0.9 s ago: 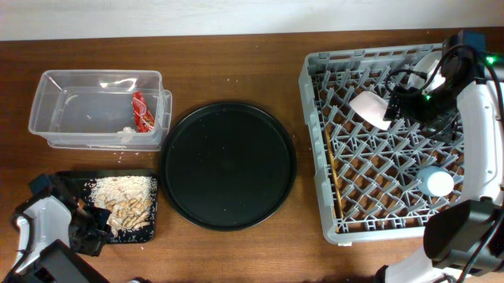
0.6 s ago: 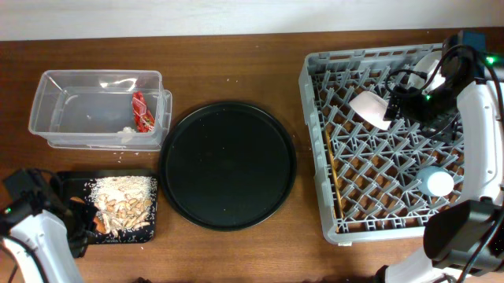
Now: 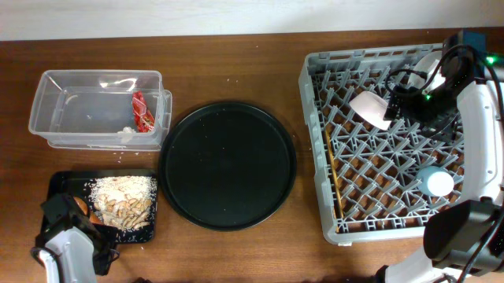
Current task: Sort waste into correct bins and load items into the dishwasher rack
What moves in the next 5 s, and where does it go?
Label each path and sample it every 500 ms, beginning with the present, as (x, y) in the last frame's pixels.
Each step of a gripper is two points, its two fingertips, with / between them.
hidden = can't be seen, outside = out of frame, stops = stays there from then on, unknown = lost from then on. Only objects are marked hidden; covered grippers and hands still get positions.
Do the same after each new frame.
black rectangular tray with food scraps: (102, 207) (102, 186) (104, 163) stops
clear plastic bin with red wrapper: (100, 109) (100, 109) (102, 94) stops
robot's left gripper: (109, 258)/(109, 258) (110, 230)/(110, 230) (112, 201)/(112, 201) (115, 196)/(118, 192) (174, 149)/(213, 156) (146, 148)/(189, 156) (140, 166)/(184, 174) stops
robot's right gripper: (385, 119)/(424, 135) (385, 119)/(423, 135) (385, 119)/(423, 135) (385, 118)/(423, 135) (358, 129)/(395, 135) (379, 140)/(423, 143) (373, 179)/(416, 182) (373, 180)/(418, 182) (352, 168)/(395, 163) (349, 175)/(391, 168) (349, 175)/(391, 168)

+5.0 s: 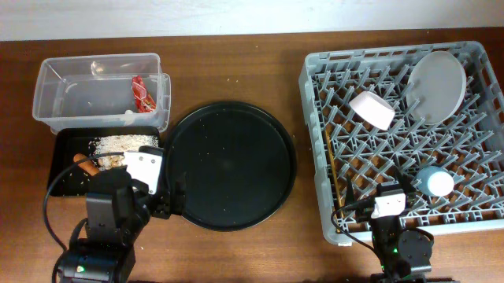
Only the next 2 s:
robot's left gripper: (140, 166)/(184, 175) (136, 169)/(181, 177) (137, 175)/(181, 181) stops

